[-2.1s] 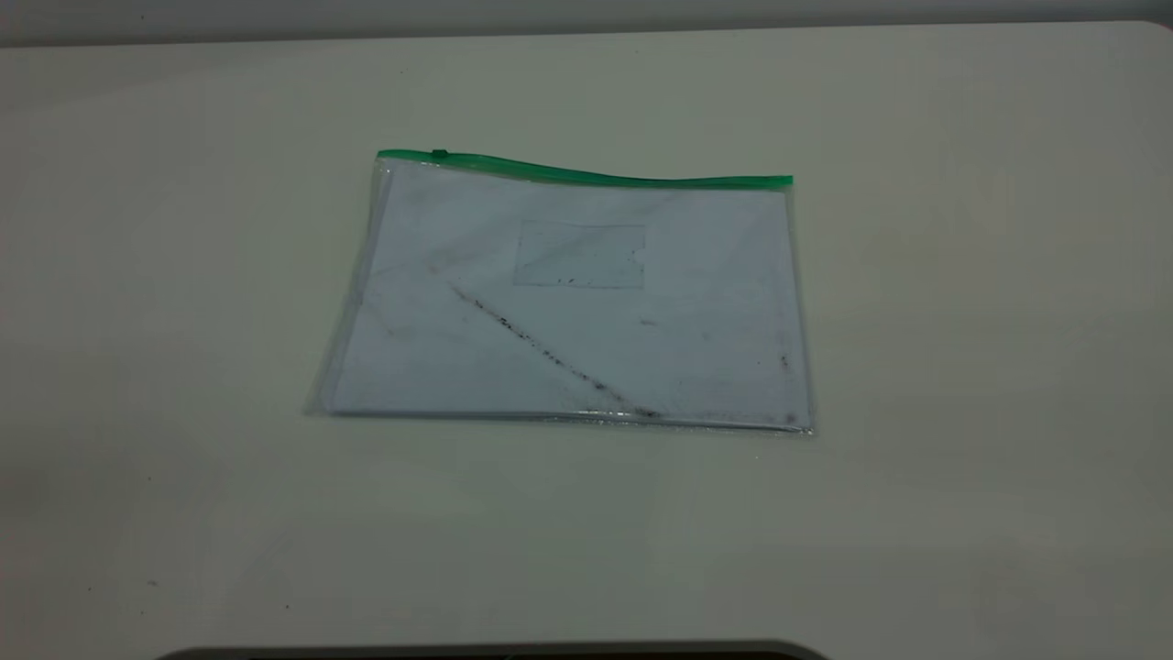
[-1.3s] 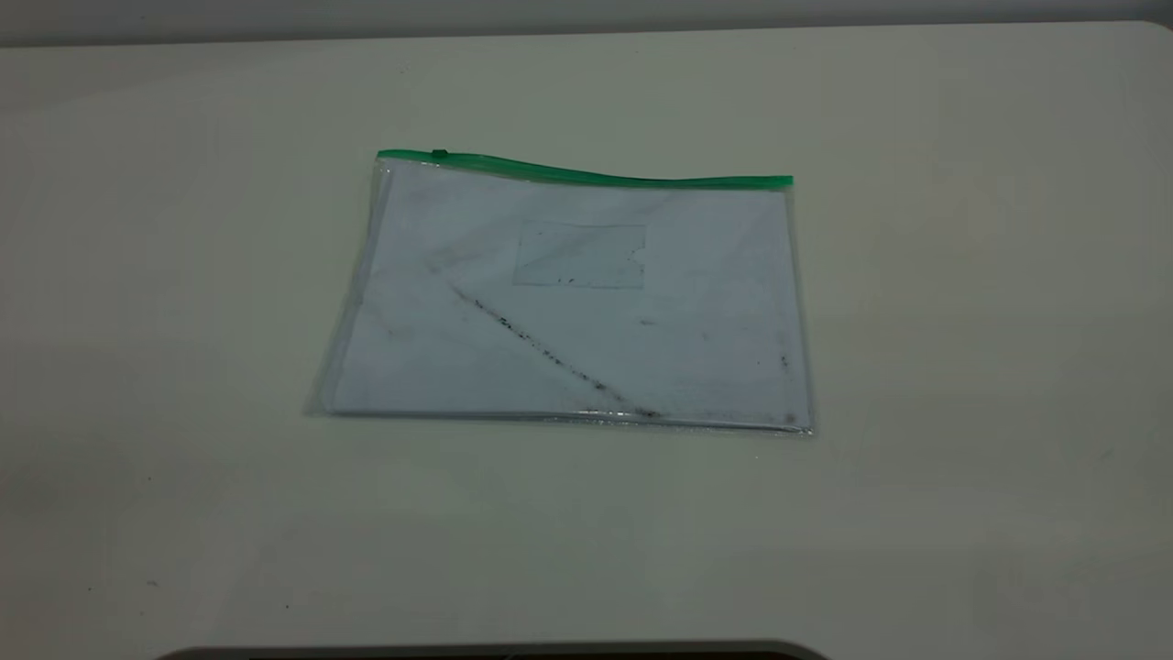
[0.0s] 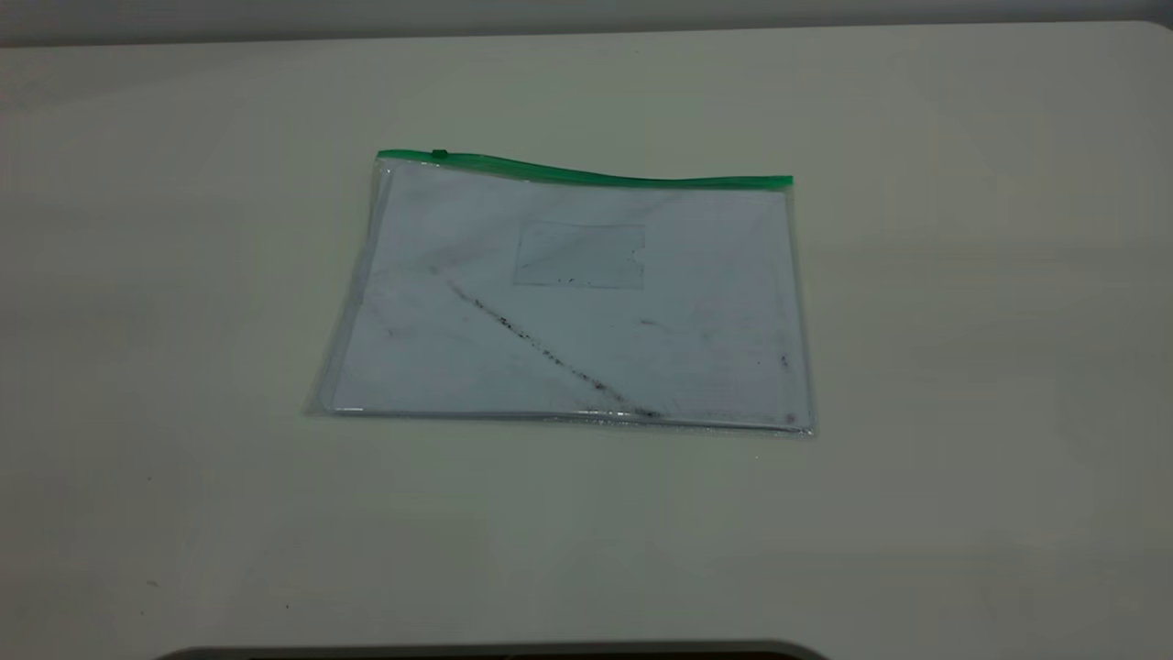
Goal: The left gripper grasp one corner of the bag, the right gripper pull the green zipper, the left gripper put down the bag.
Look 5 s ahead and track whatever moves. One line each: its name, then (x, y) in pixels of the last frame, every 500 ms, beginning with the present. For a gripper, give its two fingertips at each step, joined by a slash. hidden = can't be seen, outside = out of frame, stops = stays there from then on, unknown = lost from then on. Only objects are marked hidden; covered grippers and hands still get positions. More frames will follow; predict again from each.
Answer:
clear plastic bag with green zipper: (574, 297) (574, 297) (574, 297) (574, 297) (574, 297) (574, 297) (574, 293) (555, 251) (533, 249) (570, 287) (595, 307)
green zipper slider: (440, 154) (440, 154) (440, 154) (440, 154) (440, 154) (440, 154) (442, 137) (469, 51) (488, 33) (548, 65) (581, 74)
robot's left gripper: outside outside (63, 19)/(153, 8) (263, 79)/(321, 72) (331, 173)/(378, 170) (371, 195)/(415, 189) (419, 196)/(439, 194) (463, 73)/(463, 75) (444, 83)/(442, 86) (506, 99)/(504, 103) (560, 114)/(557, 119)
robot's right gripper: outside outside outside outside (1100, 72)/outside (1081, 67)/(1162, 53) (1082, 22)/(1163, 9) (997, 37)/(1053, 15) (721, 18)/outside (604, 11)/outside (573, 52)/(608, 18)

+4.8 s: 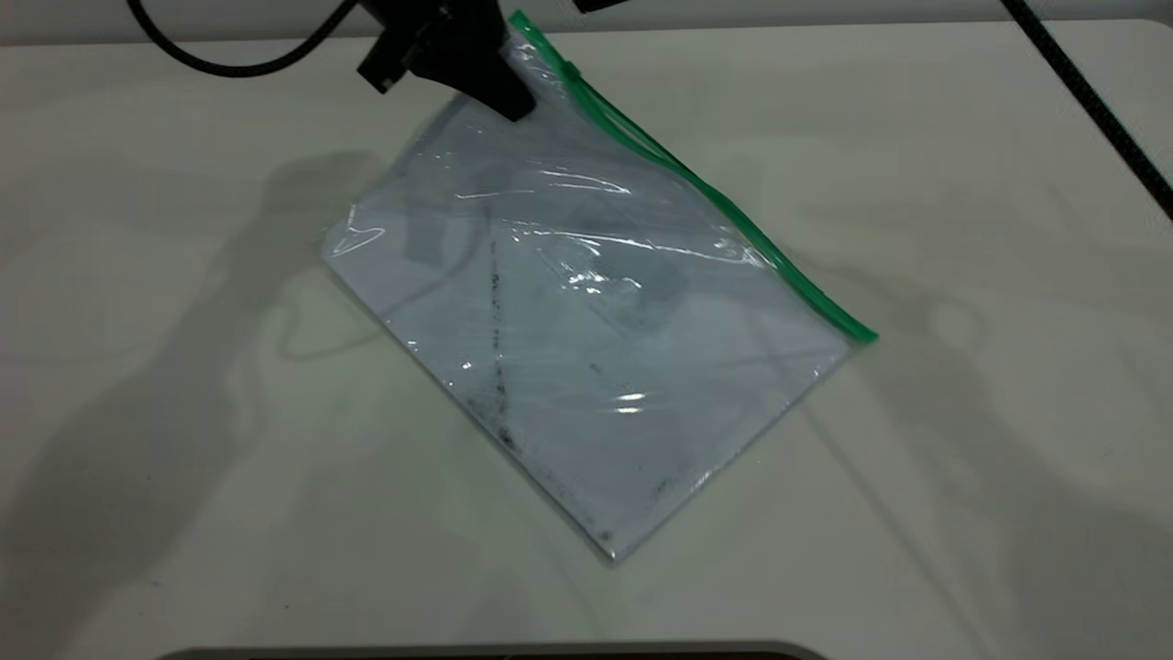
clear plastic bag with green zipper: (586, 299) (605, 315) (616, 325) (616, 325) (616, 325) (617, 324) (614, 301) (592, 258) (559, 231) (529, 211) (500, 220)
green zipper slider: (570, 70) (593, 79) (607, 84) (606, 85) (605, 87) (604, 87) (604, 74) (611, 65) (626, 83) (641, 113) (674, 200)
robot's left gripper: (534, 106)/(532, 111) (569, 118)/(567, 122) (578, 121)/(575, 125) (578, 121)/(575, 126) (578, 121)/(575, 126) (578, 122)/(575, 126) (583, 80)/(581, 84) (575, 51)/(572, 55) (538, 23)/(537, 26) outside outside
robot's right gripper: outside (575, 86)/(608, 52) (587, 71)/(604, 53) (588, 73)/(605, 57) (582, 80)/(599, 65) (589, 73)/(591, 72) (589, 69)/(591, 68) (599, 59)/(601, 57) (622, 77)/(624, 76) (633, 106)/(635, 104) (670, 203)/(672, 200)

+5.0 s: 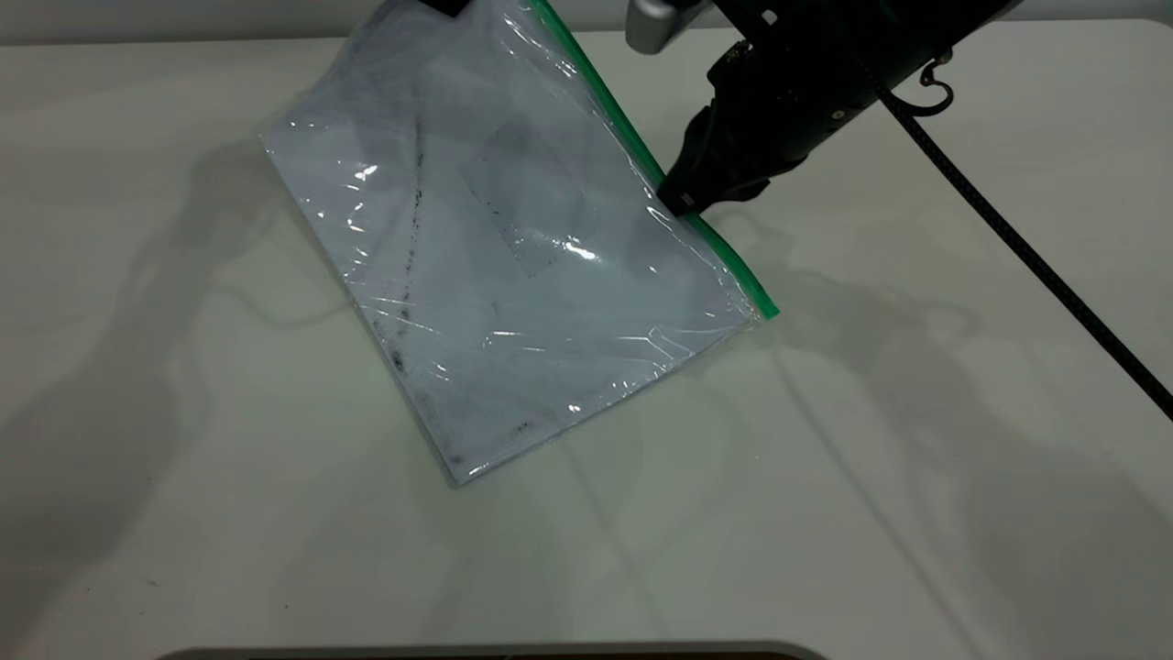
clear plastic bag with green zipper: (500, 220) (511, 214) (516, 210) (514, 200) (535, 215) (568, 256) (584, 286) stops
green zipper slider: (674, 200) (731, 226) (766, 252) (776, 260) (809, 249) (832, 253) stops
robot's left gripper: outside outside outside outside outside (507, 53)/(515, 51) (463, 28)/(495, 27) outside outside outside outside
robot's right gripper: (670, 203)/(672, 200) (730, 230)/(732, 228) (766, 253)/(768, 251) (775, 267)/(784, 258) (760, 227)/(807, 195) (755, 144)/(807, 117) (781, 28)/(836, 5) outside outside outside outside

